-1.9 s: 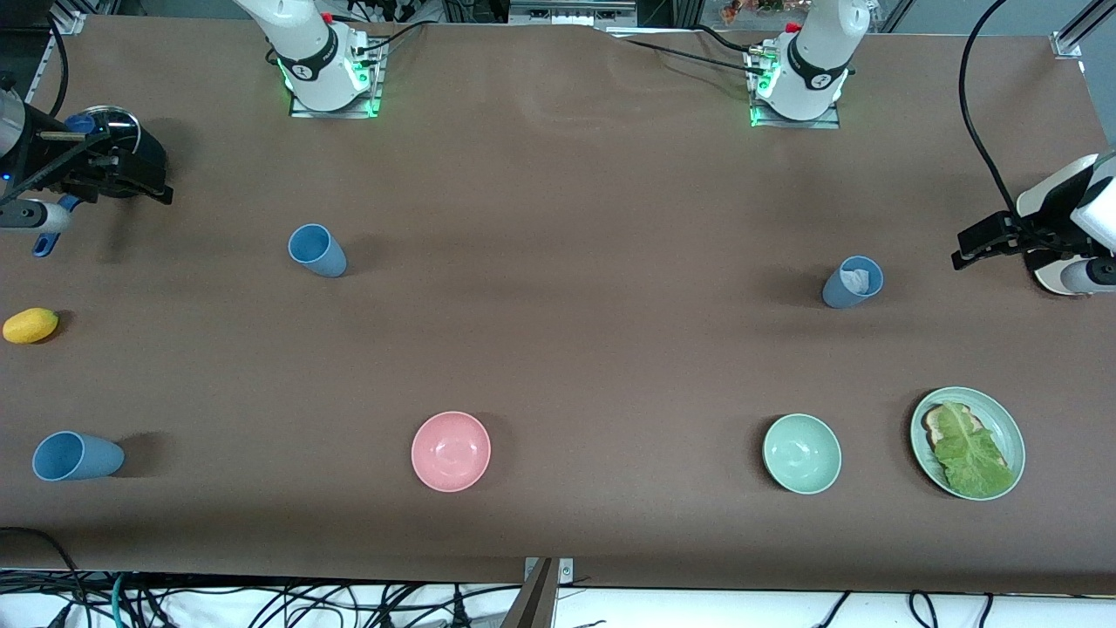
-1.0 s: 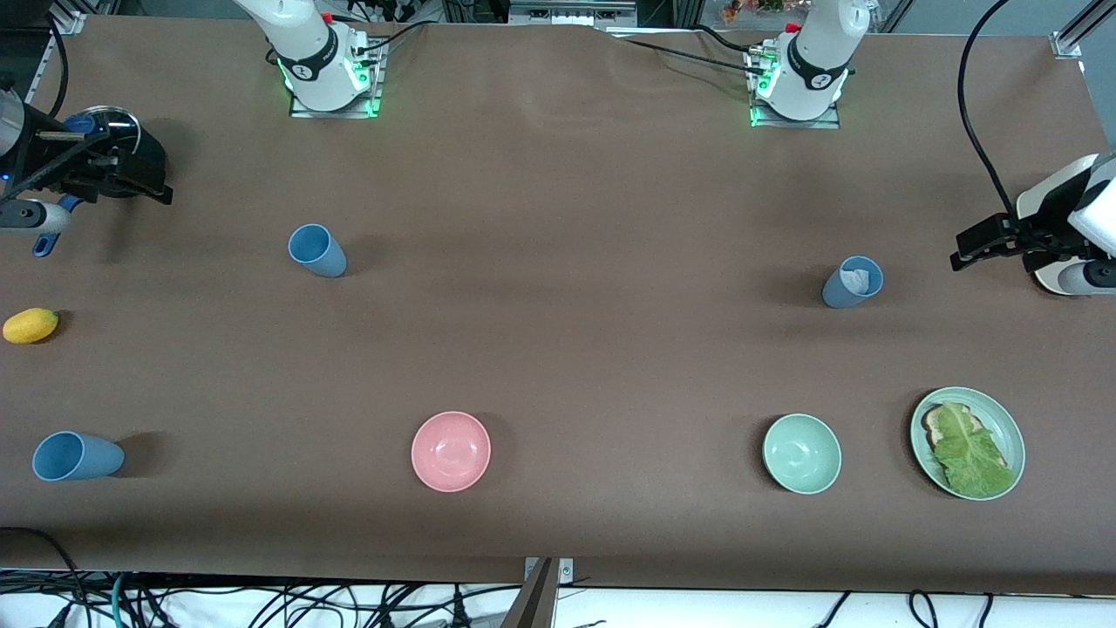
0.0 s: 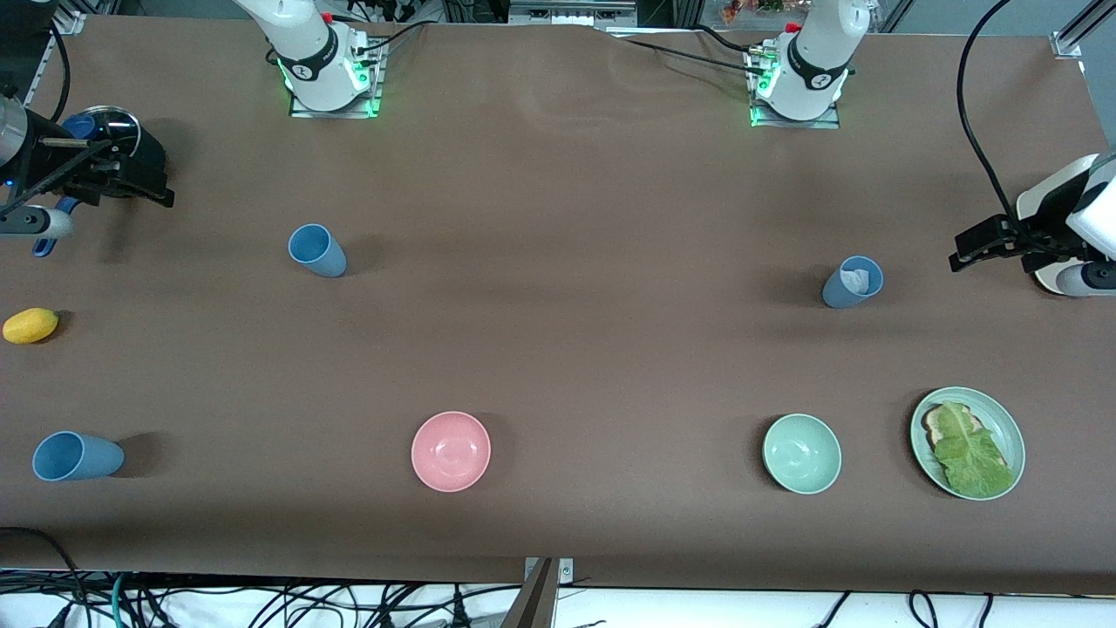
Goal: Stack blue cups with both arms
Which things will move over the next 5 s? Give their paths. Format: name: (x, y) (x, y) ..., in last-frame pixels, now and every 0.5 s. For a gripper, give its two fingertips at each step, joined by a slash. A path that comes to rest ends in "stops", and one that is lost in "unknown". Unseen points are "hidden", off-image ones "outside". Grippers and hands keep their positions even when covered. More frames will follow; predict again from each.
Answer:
robot's left gripper: (954, 264)/(1021, 265) (954, 264)/(1021, 265) (954, 264)/(1021, 265) (954, 264)/(1021, 265) (953, 265)/(1019, 266) (951, 266)/(1018, 267) (950, 267)/(1017, 268) (950, 268)/(1016, 268) (940, 274)/(1004, 275) (896, 275)/(954, 277) (847, 265)/(897, 265)
robot's right gripper: (101, 199)/(169, 201) (98, 194)/(165, 196) (94, 200)/(162, 203) (89, 209)/(158, 213) (86, 210)/(156, 214) (79, 208)/(148, 213) (102, 204)/(171, 204) (148, 225)/(210, 224) (208, 234)/(260, 232) (233, 239)/(282, 238) (248, 252)/(295, 250)

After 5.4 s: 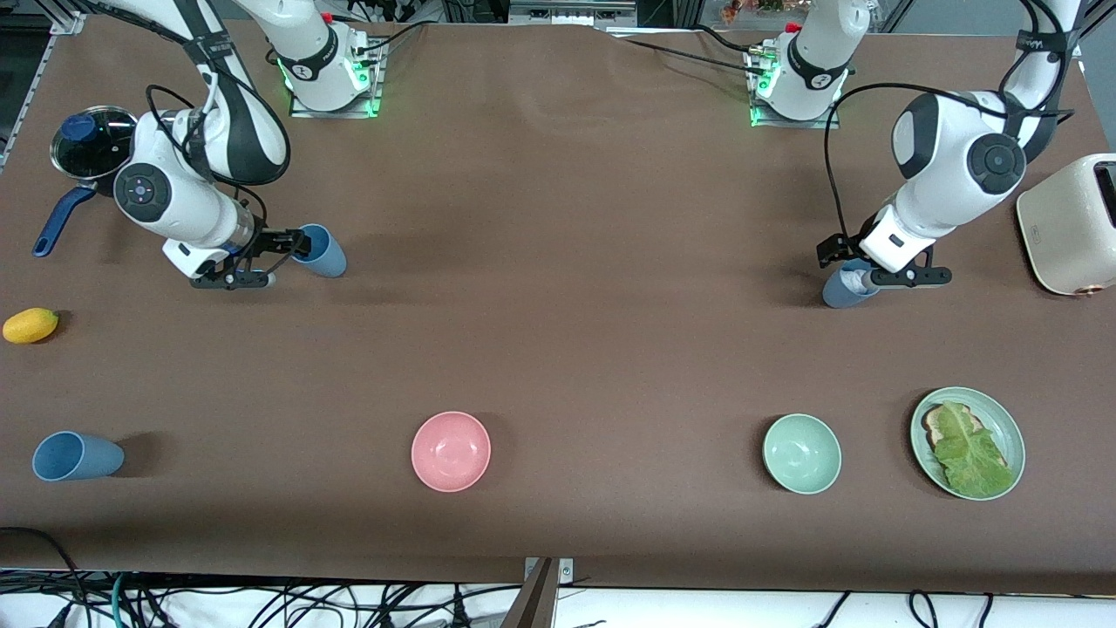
blue cup: (317, 249) (317, 249) (317, 249) (317, 249) (317, 250) (314, 253) (314, 255) (323, 255) (355, 250) (445, 235) (536, 219)
blue cup with white inside: (853, 281) (853, 281) (852, 281) (842, 282) (801, 288) (690, 277) (602, 269) hidden hidden hidden (591, 269)
robot's left gripper: (823, 264)/(870, 262) (806, 268)/(850, 266) (820, 269)/(838, 269) (831, 277)/(832, 277) (786, 285)/(786, 285) (663, 274)/(663, 273) (579, 265)/(579, 265) (568, 277)/(579, 273) (578, 296)/(621, 278) (636, 326)/(684, 306) (781, 337)/(833, 327)
robot's right gripper: (257, 253)/(302, 252) (268, 252)/(306, 253) (270, 252)/(304, 253) (272, 252)/(303, 253) (275, 252)/(301, 253) (281, 252)/(299, 253) (290, 253)/(292, 253) (286, 254)/(289, 254) (317, 248)/(319, 248) (399, 223)/(402, 224) (504, 204)/(507, 205)

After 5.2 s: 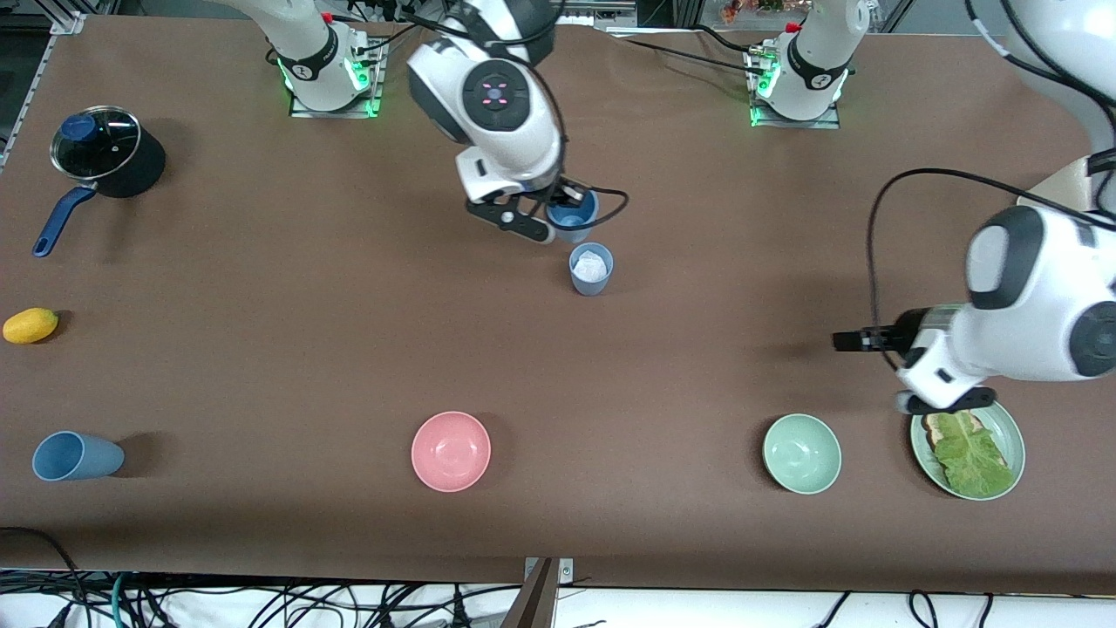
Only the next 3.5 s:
blue cup: (572, 213) (601, 230) (598, 241) (595, 247) (593, 253) stops
robot's left gripper: (835, 339)/(886, 333) (920, 335)/(972, 333) (932, 329)/(990, 330) (935, 280)/(1003, 283) (941, 248)/(1010, 250) stops
robot's right gripper: (548, 201)/(551, 202) (581, 218)/(583, 219) (577, 226)/(580, 227) (574, 228)/(588, 236) (521, 242)/(560, 258) (337, 232)/(392, 238) (188, 197)/(252, 195) (147, 187)/(216, 186)

